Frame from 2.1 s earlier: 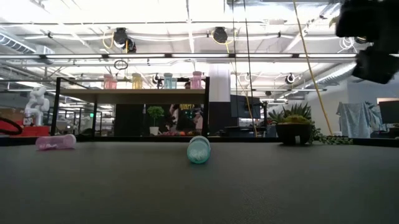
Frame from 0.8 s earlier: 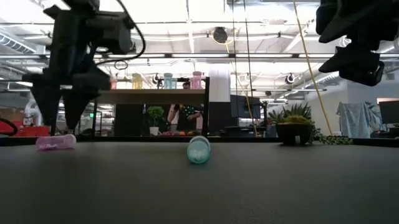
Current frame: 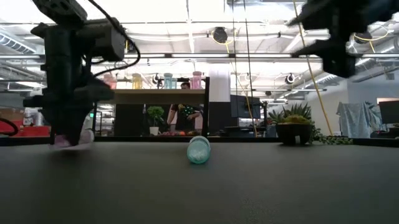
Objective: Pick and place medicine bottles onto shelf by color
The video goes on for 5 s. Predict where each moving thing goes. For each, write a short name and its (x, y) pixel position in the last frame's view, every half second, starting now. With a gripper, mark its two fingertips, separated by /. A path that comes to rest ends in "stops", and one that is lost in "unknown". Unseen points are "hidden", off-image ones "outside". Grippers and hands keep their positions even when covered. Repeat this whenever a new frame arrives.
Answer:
purple medicine bottle: (74, 139) (163, 34) hidden hidden hidden hidden (179, 36) (189, 63) (195, 77) stops
left gripper: (70, 141)/(74, 146) (164, 40)/(165, 31) outside outside outside (163, 7)/(160, 0) (139, 14)/(135, 0) (118, 28)/(119, 15) (113, 34)/(115, 22) stops
right gripper: (291, 55)/(287, 26) outside outside outside outside outside (178, 28)/(175, 23) (187, 56)/(182, 52) (194, 70)/(188, 66) (197, 71)/(190, 67) (198, 73)/(190, 67)

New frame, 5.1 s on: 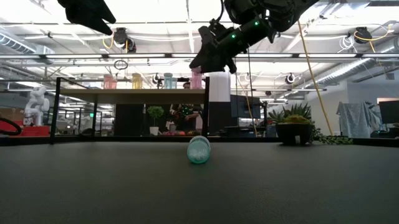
teal medicine bottle: (199, 150) (199, 150) (199, 150) (199, 150) (199, 150) (199, 150) (201, 150) (203, 150) (201, 150) (186, 117) (170, 62)
left gripper: (113, 34)/(115, 22) (113, 34)/(115, 22) (125, 24)/(132, 3) (131, 74)/(153, 50) (150, 111)/(190, 78) (158, 157)/(204, 121) (171, 156)/(211, 131) (184, 155)/(217, 142) (190, 153)/(219, 148) (178, 116)/(200, 114) (166, 60)/(178, 58)
right gripper: (198, 73)/(190, 67) (205, 47)/(199, 40) (236, 23)/(232, 9) (274, 26)/(273, 7) outside outside outside outside outside outside outside

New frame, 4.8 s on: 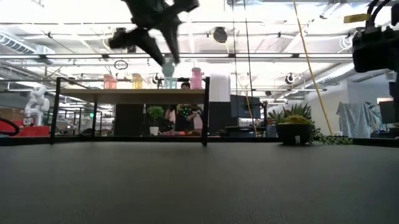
teal medicine bottle: (168, 67) (173, 55) (170, 64) (167, 72) (165, 78) stops
left gripper: (164, 66)/(178, 63) (169, 52)/(179, 51) (167, 60)/(176, 58) (165, 68)/(173, 66) (162, 73)/(169, 70) (156, 66)/(165, 64) (150, 59)/(160, 58) (149, 54)/(161, 50) (155, 40)/(164, 31) (156, 12)/(161, 0) outside
right gripper: outside (345, 107)/(340, 90) (337, 104)/(333, 88) (330, 101)/(325, 85) (324, 99)/(319, 83) (324, 98)/(319, 82) (324, 96)/(319, 80) (324, 96)/(319, 79) outside outside outside

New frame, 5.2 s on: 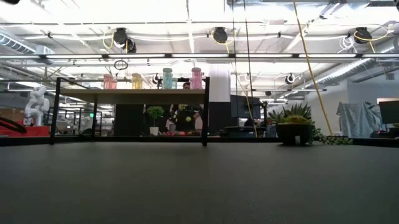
yellow medicine bottle: hidden hidden hidden hidden hidden (29, 70) (60, 72) (99, 75) (130, 77) (133, 78) (133, 78)
left gripper: outside outside outside outside outside (29, 54)/(38, 60) (58, 58)/(67, 64) (96, 65)/(104, 68) (126, 70)/(134, 71) (127, 73)/(136, 73) (122, 62)/(133, 56)
right gripper: outside outside outside outside outside outside outside outside (352, 89)/(352, 61) (359, 89)/(360, 60) (358, 76)/(360, 46)

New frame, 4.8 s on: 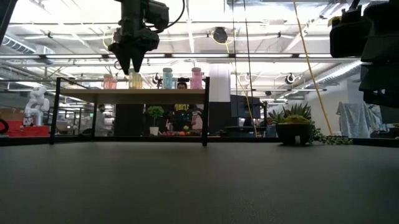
left gripper: (127, 75)/(137, 73) (114, 42)/(126, 32) outside outside outside outside outside outside outside outside outside
right gripper: (359, 89)/(361, 60) (355, 57)/(359, 24) outside outside outside outside outside outside outside outside outside

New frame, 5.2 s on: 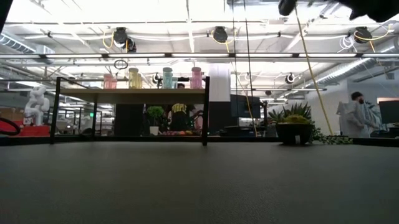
salmon-pink medicine bottle: hidden hidden hidden hidden hidden (174, 0) (176, 25) (179, 21) (179, 10) (179, 9) (181, 4)
left gripper: outside outside outside outside outside outside (161, 7)/(156, 0) (157, 24)/(154, 7) (173, 19)/(170, 3) (178, 14)/(176, 1) (180, 9)/(179, 0)
right gripper: outside outside outside outside outside outside (167, 24)/(166, 13) (169, 15)/(172, 3) (172, 7)/(175, 0) (173, 6)/(176, 0) (175, 3)/(178, 0)

